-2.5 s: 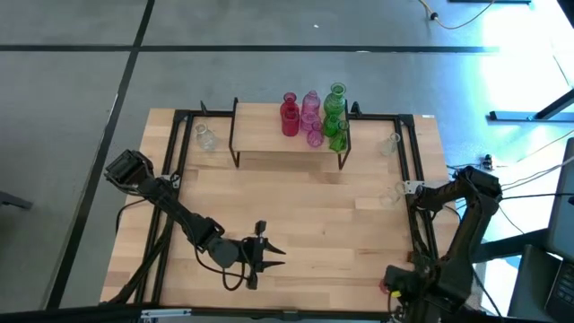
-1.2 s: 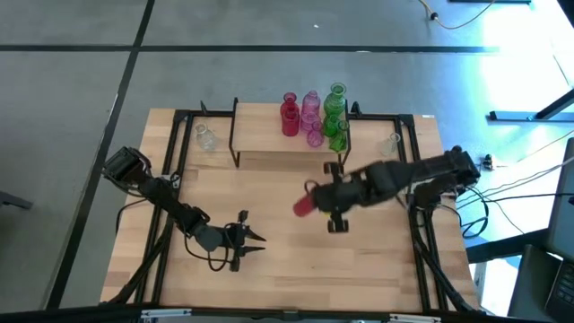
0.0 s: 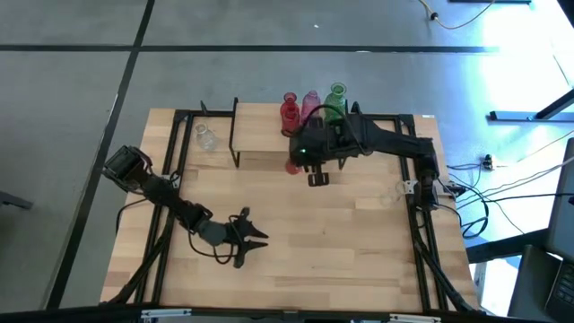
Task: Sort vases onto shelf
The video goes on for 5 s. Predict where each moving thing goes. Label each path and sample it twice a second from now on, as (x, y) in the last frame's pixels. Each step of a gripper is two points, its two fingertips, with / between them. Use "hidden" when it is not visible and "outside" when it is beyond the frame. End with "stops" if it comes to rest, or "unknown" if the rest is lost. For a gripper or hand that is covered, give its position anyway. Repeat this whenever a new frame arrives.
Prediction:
small red glass vase: (293, 162) (293, 147) (294, 137) stops
robot's right gripper: (304, 154)/(304, 154) (303, 136)/(303, 136) (304, 129)/(305, 129) (304, 129)/(304, 128) (300, 129)/(301, 122) (297, 131)/(298, 124) (324, 169)/(325, 161) (377, 182)/(381, 177) (393, 193)/(400, 185) (393, 194)/(397, 190) (376, 194)/(376, 193)

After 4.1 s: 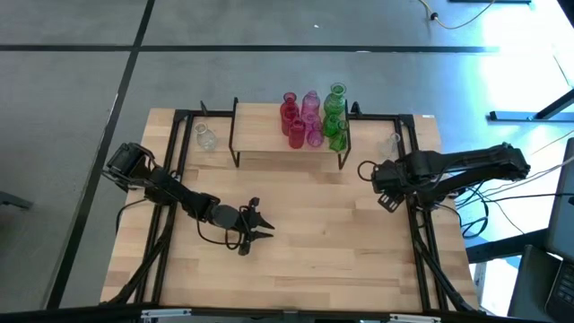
robot's left gripper: (275, 229)/(274, 235) (275, 229)/(273, 235) (275, 229)/(274, 235) (268, 227)/(267, 233) (254, 230)/(252, 236) (254, 230)/(252, 236) (267, 218)/(266, 225) (279, 198)/(278, 212) (286, 207)/(285, 221) (293, 207)/(292, 221) (298, 205)/(298, 218)
robot's right gripper: (394, 193)/(401, 186) (394, 194)/(396, 191) (368, 194)/(368, 194) (322, 202)/(322, 202) (297, 213)/(297, 213) (296, 216)/(294, 210) (316, 223)/(313, 213) (332, 215)/(331, 205) (328, 217)/(328, 209) (313, 219)/(312, 210) (312, 217)/(311, 208)

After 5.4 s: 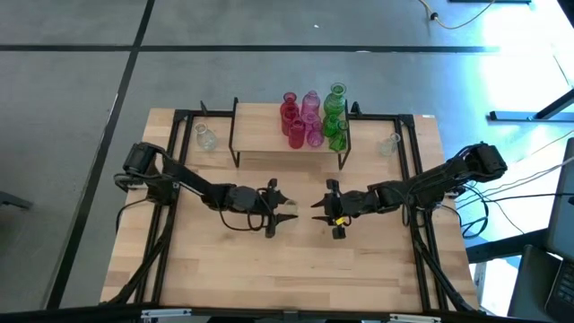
slim clear glass vase: (290, 211) (275, 195) (259, 151) (258, 106) (265, 96) (267, 98) (269, 101) (268, 99) (266, 97) (269, 101) (271, 104)
robot's left gripper: (298, 206)/(298, 216) (284, 192)/(284, 203) (267, 142)/(271, 153) (263, 94)/(267, 104) (269, 83)/(273, 91) (271, 86)/(276, 93) (272, 87)/(278, 96) (267, 78)/(273, 88) (268, 82)/(275, 92) (273, 87)/(279, 97) (272, 86)/(280, 98)

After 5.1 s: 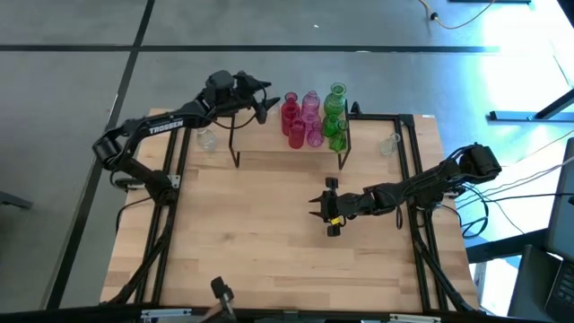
robot's left gripper: (272, 85)/(280, 98) (249, 73)/(259, 89) (219, 98)/(232, 111) (205, 124)/(215, 139) (200, 128)/(210, 143) (201, 129)/(210, 143) (204, 133)/(210, 143) (205, 135)/(206, 137) (200, 133)/(201, 135) (195, 115)/(196, 117) (203, 100)/(204, 101)

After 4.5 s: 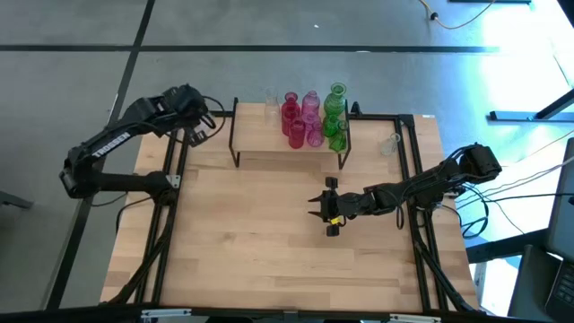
round clear glass vase: (202, 131) hidden hidden hidden hidden hidden hidden (271, 121) stops
robot's left gripper: (195, 115)/(196, 117) (203, 100)/(204, 101) (232, 103)/(233, 105) (251, 116)/(251, 118) (263, 125)/(263, 127) (266, 120)/(266, 125) (270, 111)/(271, 120) (265, 122)/(266, 132) (265, 146)/(268, 153) (264, 134)/(269, 141) (265, 157)/(268, 165)

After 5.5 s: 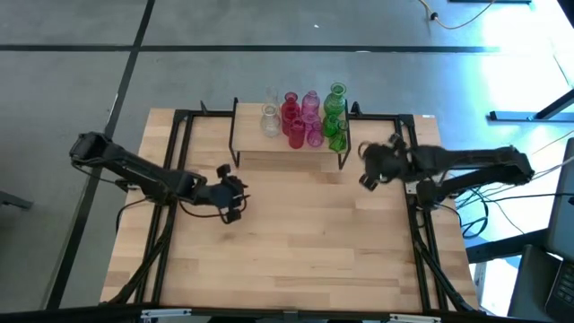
small clear glass vase: hidden hidden hidden hidden hidden hidden hidden (273, 150) (272, 147) (268, 142) (267, 138)
robot's left gripper: (249, 187)/(251, 194) (251, 189)/(252, 197) (251, 189)/(252, 197) (251, 190)/(252, 197) (251, 192)/(252, 200) (251, 194)/(252, 202) (250, 195)/(251, 203) (250, 196)/(251, 204) (254, 187)/(256, 195) (253, 144)/(257, 151) (254, 134)/(258, 140)
robot's right gripper: (362, 163)/(367, 156) (386, 143)/(393, 138) (388, 143)/(395, 138) (392, 145)/(392, 145) (391, 158)/(391, 157) (370, 186)/(370, 186) (321, 181)/(321, 181) (284, 147)/(284, 147) (282, 144)/(282, 144) (277, 143)/(277, 143) (276, 137)/(276, 137)

